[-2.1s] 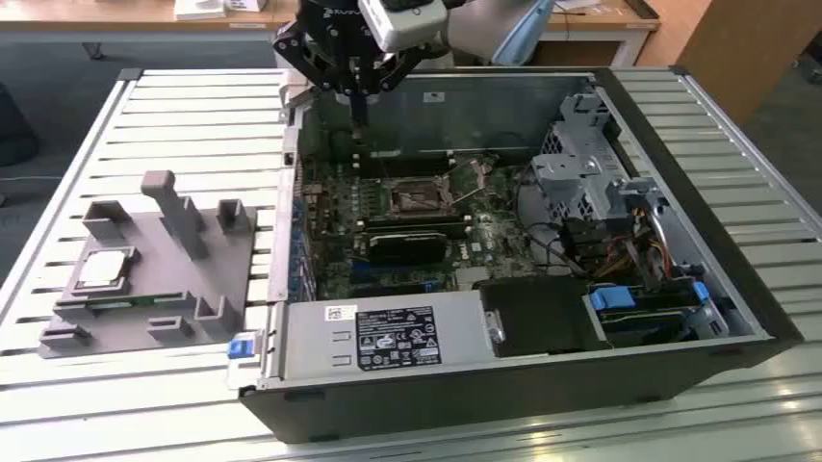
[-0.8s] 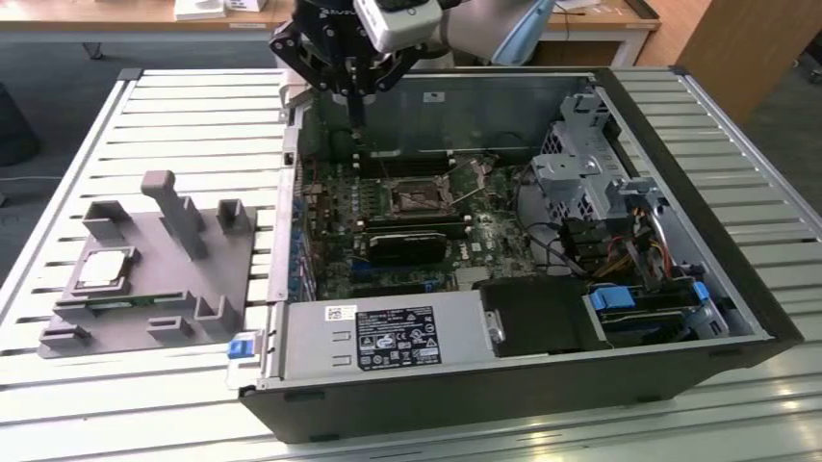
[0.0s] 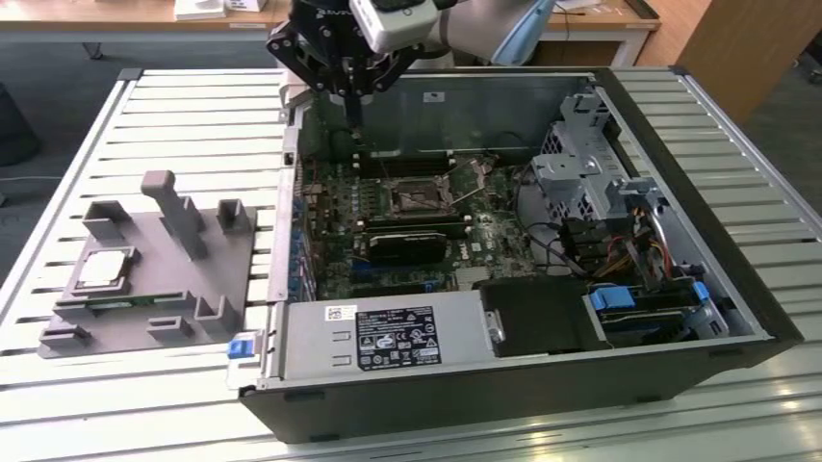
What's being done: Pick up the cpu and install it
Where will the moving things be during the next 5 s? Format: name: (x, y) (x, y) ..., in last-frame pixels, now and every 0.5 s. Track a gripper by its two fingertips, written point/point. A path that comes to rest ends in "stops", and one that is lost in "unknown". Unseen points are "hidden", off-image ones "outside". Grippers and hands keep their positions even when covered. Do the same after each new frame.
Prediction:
gripper: (357, 151)/(356, 151) (355, 151)/(355, 151) (354, 152)/(353, 152) (352, 152)/(351, 152) (351, 152)/(350, 152) (349, 152)/(349, 152) (348, 153)/(347, 153) (346, 153)/(346, 153) (344, 153)/(343, 153) stops

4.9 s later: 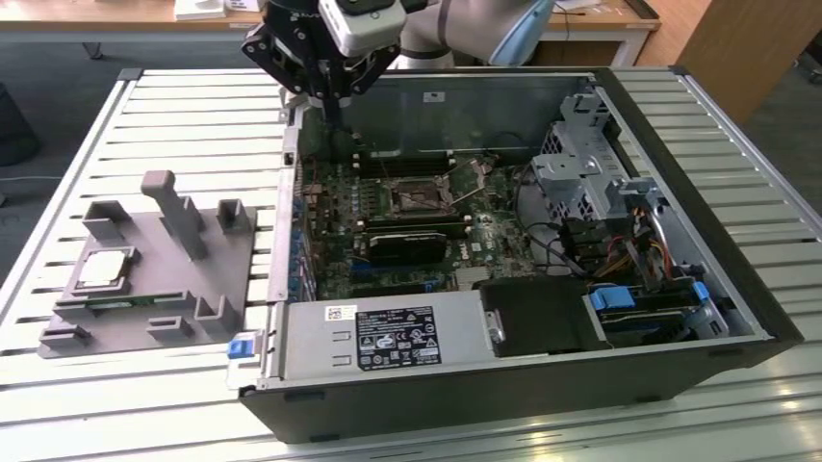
gripper: (338, 154)/(337, 154) (335, 154)/(335, 154) (333, 155)/(332, 155) (330, 155)/(329, 155) (326, 155)/(325, 155) (323, 156)/(322, 156) (320, 156)/(319, 156) (317, 156)/(317, 156) (315, 157)/(314, 157) stops

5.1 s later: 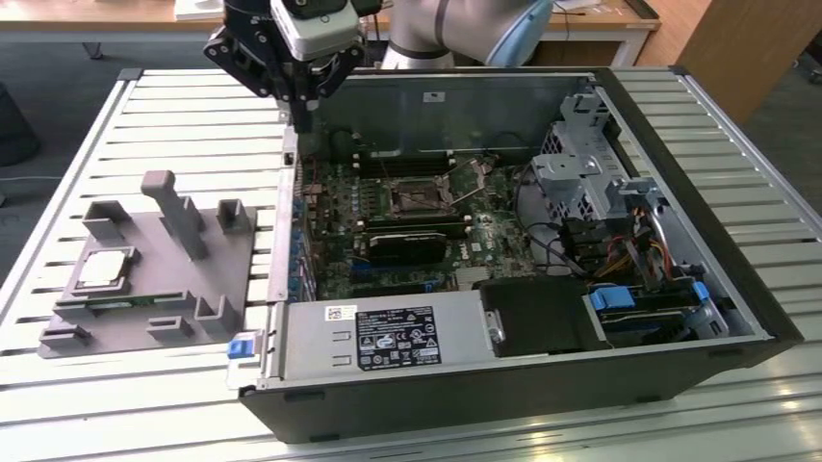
gripper: (308, 158)/(307, 158) (305, 158)/(304, 158) (301, 159)/(301, 159) (298, 160)/(297, 160) (295, 160)/(294, 160) (292, 161)/(291, 161) (289, 161)/(288, 161) (285, 162)/(284, 162) (280, 162)/(279, 162) (276, 163)/(275, 163) (271, 164)/(271, 164)

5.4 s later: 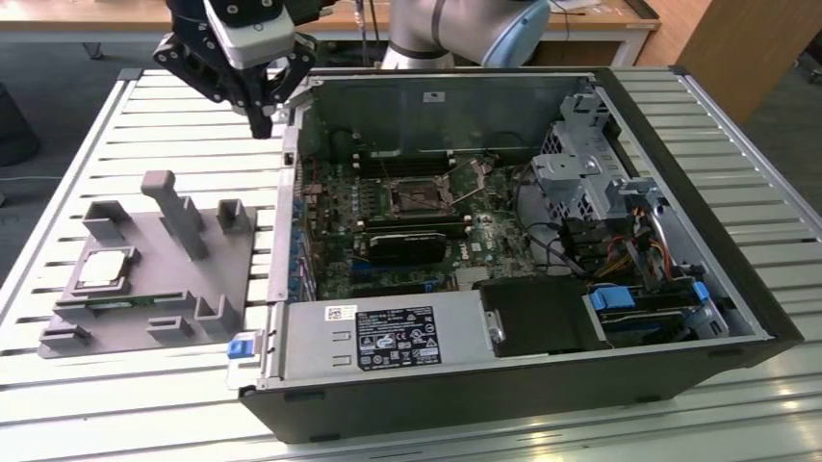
gripper: (268, 164)/(267, 164) (264, 165)/(263, 165) (259, 165)/(259, 165) (255, 166)/(255, 166) (251, 167)/(250, 167) (247, 167)/(246, 167) (242, 168)/(242, 168) (238, 168)/(238, 168) (234, 169)/(234, 169) (230, 170)/(229, 170) (226, 170)/(225, 170)

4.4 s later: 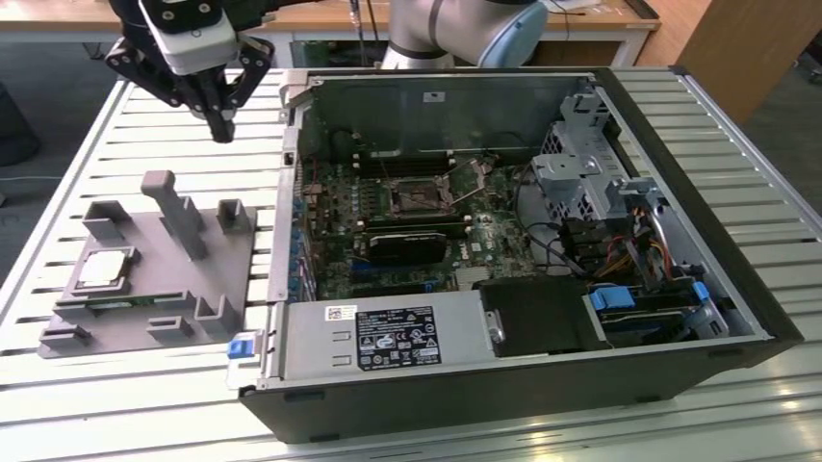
gripper: (231, 169)/(230, 169) (227, 170)/(226, 170) (222, 171)/(222, 171) (217, 171)/(217, 171) (212, 172)/(212, 172) (206, 173)/(206, 173) (200, 173)/(200, 173) (195, 174)/(195, 174) (191, 175)/(190, 175) stops

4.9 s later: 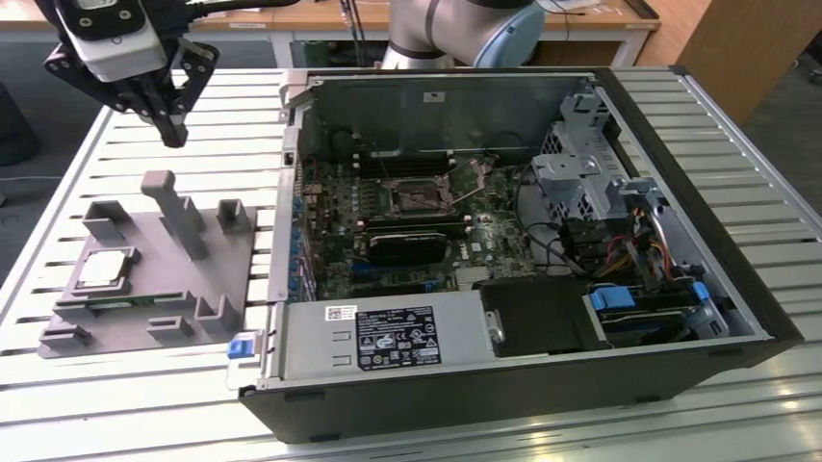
gripper: (185, 176)/(184, 176) (181, 176)/(181, 176) (177, 177)/(177, 177) (173, 178)/(172, 178) (168, 178)/(168, 178) (162, 179)/(161, 179) (155, 180)/(154, 180) (146, 181)/(146, 181) (137, 182)/(136, 182) (129, 183)/(128, 183) (120, 184)/(119, 184)

